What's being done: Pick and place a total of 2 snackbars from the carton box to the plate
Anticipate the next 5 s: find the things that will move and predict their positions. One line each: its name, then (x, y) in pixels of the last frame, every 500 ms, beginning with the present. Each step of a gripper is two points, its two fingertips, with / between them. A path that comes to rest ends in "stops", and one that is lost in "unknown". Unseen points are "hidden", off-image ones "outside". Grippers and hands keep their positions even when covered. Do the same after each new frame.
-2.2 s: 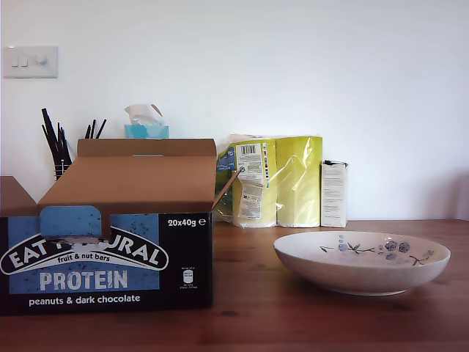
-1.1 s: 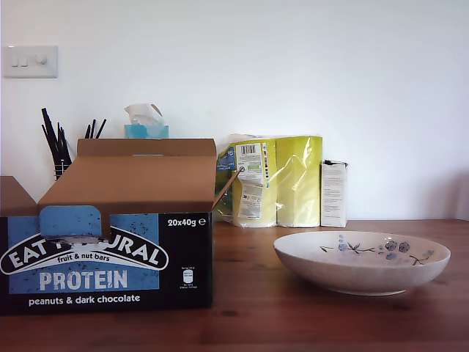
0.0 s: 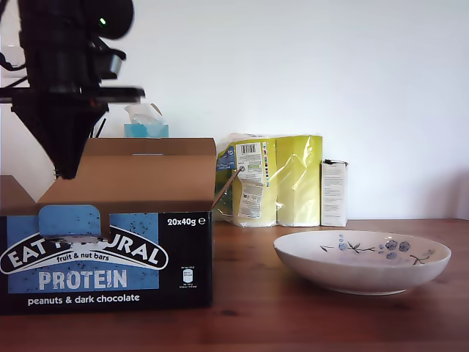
Eat Natural carton box: (108, 228) (108, 228) (108, 228) (108, 228) (108, 228) (108, 228) (109, 229) (113, 230) (119, 232) stops
blue wrapped snack bar: hidden hidden hidden hidden hidden hidden hidden hidden hidden (44, 208) (118, 170)
black robot gripper: (63, 177)/(72, 178) (49, 199)/(57, 200) (37, 209)/(59, 212) (30, 219)/(61, 224) (30, 233)/(58, 239) (25, 243)/(56, 250) (23, 246)/(50, 253) (33, 249)/(45, 252) (36, 238)/(47, 241) (50, 211)/(61, 213) (132, 163)/(141, 166)

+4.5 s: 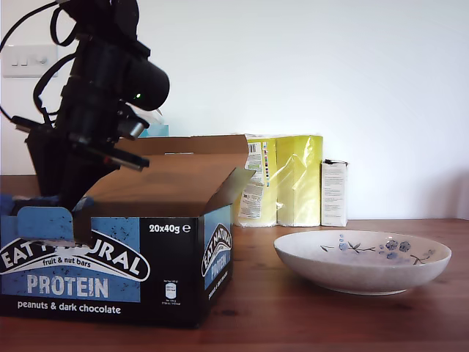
blue wrapped snack bar: (44, 208) (126, 166) (234, 145) (319, 146) (357, 186) (355, 238) (374, 256) stops
black robot gripper: (51, 208)/(62, 210) (141, 158)/(150, 161) (241, 130)/(254, 134) (322, 128)/(336, 132) (362, 170)/(375, 173) (361, 224)/(375, 226) (372, 227)/(402, 233) (354, 105)/(361, 103) (248, 128)/(254, 128) (163, 115)/(170, 113) (163, 180)/(181, 177)

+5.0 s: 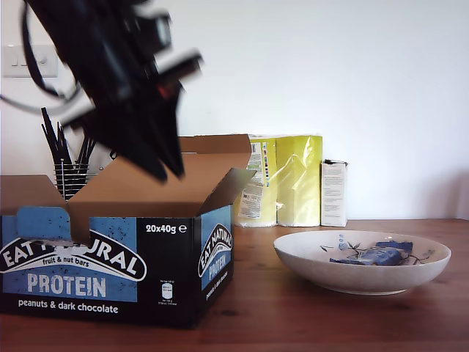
blue wrapped snack bar: hidden hidden hidden hidden hidden hidden hidden (174, 192) (224, 120) (275, 48) (324, 97)
black robot gripper: (163, 180)/(181, 177) (161, 218)/(187, 210) (152, 242)/(189, 232) (143, 248)/(190, 239) (130, 253)/(180, 248) (139, 237)/(182, 235) (148, 220)/(184, 223) (164, 193)/(195, 197) (214, 124)/(244, 121) (263, 54)/(293, 45) (311, 103)/(340, 98)

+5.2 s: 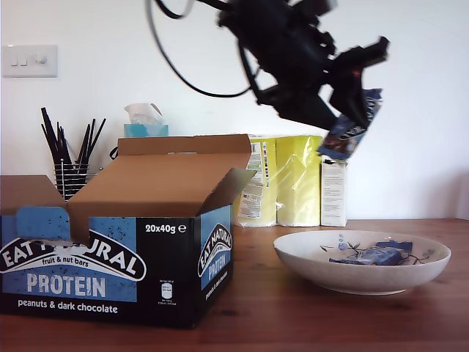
blue wrapped snack bar: (350, 125) (355, 225) (347, 235) (339, 246) (338, 248) (338, 248) (338, 248) (338, 248) (338, 249) stops
black robot gripper: (338, 130)/(366, 128) (342, 219)/(369, 229) (339, 190)/(357, 195) (335, 161)/(345, 161) (286, 125)/(293, 124) (190, 84)/(195, 81) (83, 101)/(87, 97) (18, 87)/(22, 81) outside outside outside

